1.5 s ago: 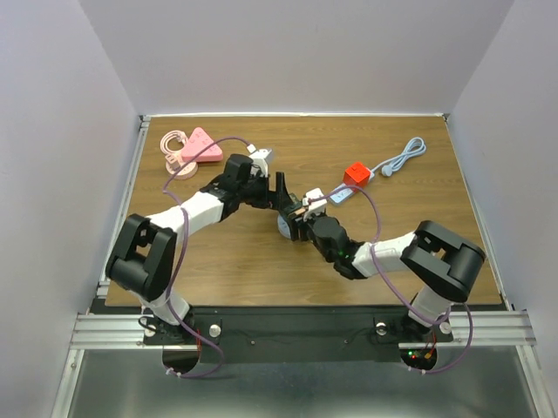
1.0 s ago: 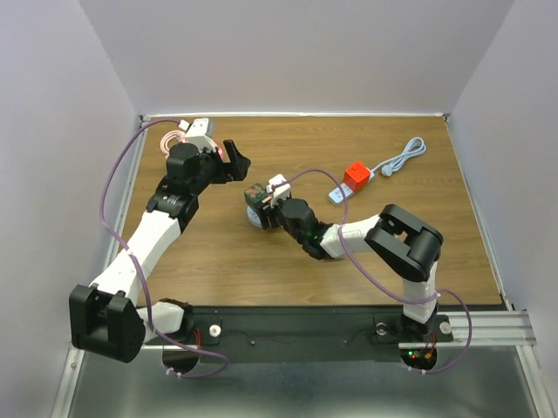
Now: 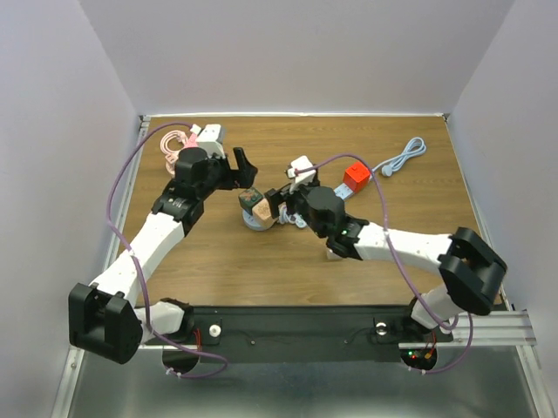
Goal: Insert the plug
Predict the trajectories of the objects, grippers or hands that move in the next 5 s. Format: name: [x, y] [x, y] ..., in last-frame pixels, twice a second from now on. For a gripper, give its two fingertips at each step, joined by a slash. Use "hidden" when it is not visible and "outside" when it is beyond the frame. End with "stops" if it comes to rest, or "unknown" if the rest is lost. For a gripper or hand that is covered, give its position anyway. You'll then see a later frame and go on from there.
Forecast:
white plug adapter: [336, 251] [336, 251] [336, 251] [336, 251] [336, 250] [320, 200] [306, 165] [312, 169] [323, 172] [327, 172] [329, 172]
robot's left gripper: [230, 168]/[257, 169] [312, 206]/[330, 228] [347, 228]/[358, 254] [340, 232]/[349, 258] [343, 243]/[346, 253] [320, 191]/[327, 200] [302, 147]/[308, 156] [306, 156]/[307, 168] [321, 161]/[321, 174] [327, 163]/[328, 176] [326, 153]/[331, 183]
robot's right gripper: [267, 191]/[295, 175] [360, 176]/[392, 182] [369, 174]/[399, 182] [373, 178]/[403, 185] [377, 177]/[407, 185] [355, 156]/[385, 154] [323, 171]/[339, 149] [323, 182]/[330, 153] [319, 184]/[322, 156] [315, 182]/[316, 168] [315, 178]/[317, 168]

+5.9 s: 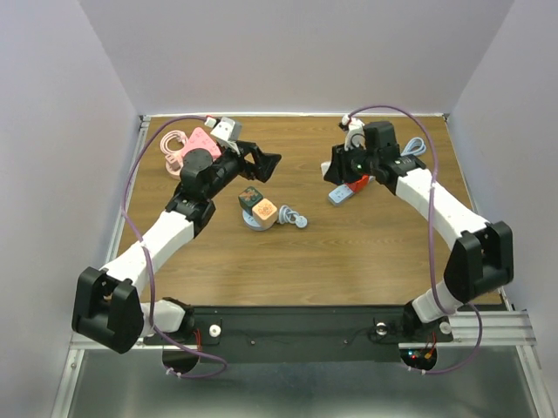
white plug adapter: [330, 170] [336, 179] [340, 184] hidden hidden hidden [344, 187] stops
robot's left gripper: [255, 144]/[280, 155] [255, 147]/[280, 158] [256, 148]/[281, 160] [257, 149]/[281, 161] [257, 149]/[281, 161] [257, 149]/[281, 161] [257, 149]/[281, 162] [259, 151]/[283, 164] [262, 152]/[285, 165] [263, 153]/[286, 166] [262, 148]/[285, 161]
robot's right gripper: [323, 176]/[331, 173] [330, 189]/[338, 185] [339, 192]/[346, 187] [338, 197]/[346, 191] [341, 199]/[348, 193] [340, 199]/[347, 194] [338, 198]/[346, 193] [338, 198]/[345, 192] [337, 199]/[344, 193] [337, 199]/[344, 193] [305, 189]/[318, 177]

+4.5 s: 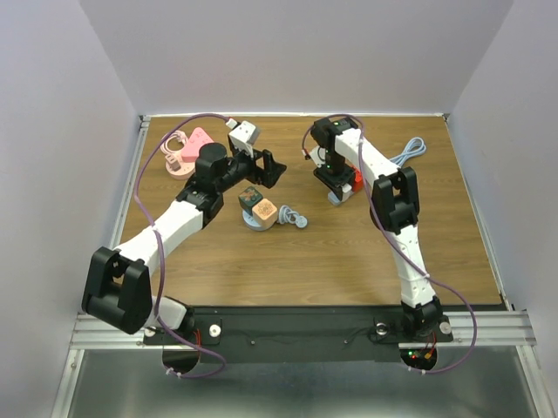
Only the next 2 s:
robot's left gripper: [263, 153]/[286, 166] [262, 148]/[285, 161] [241, 142]/[269, 146] [204, 147]/[236, 143] [186, 147]/[219, 139]
robot's right gripper: [337, 199]/[344, 193] [305, 189]/[318, 177] [313, 162]/[336, 148] [361, 160]/[392, 160] [390, 155]/[422, 165]

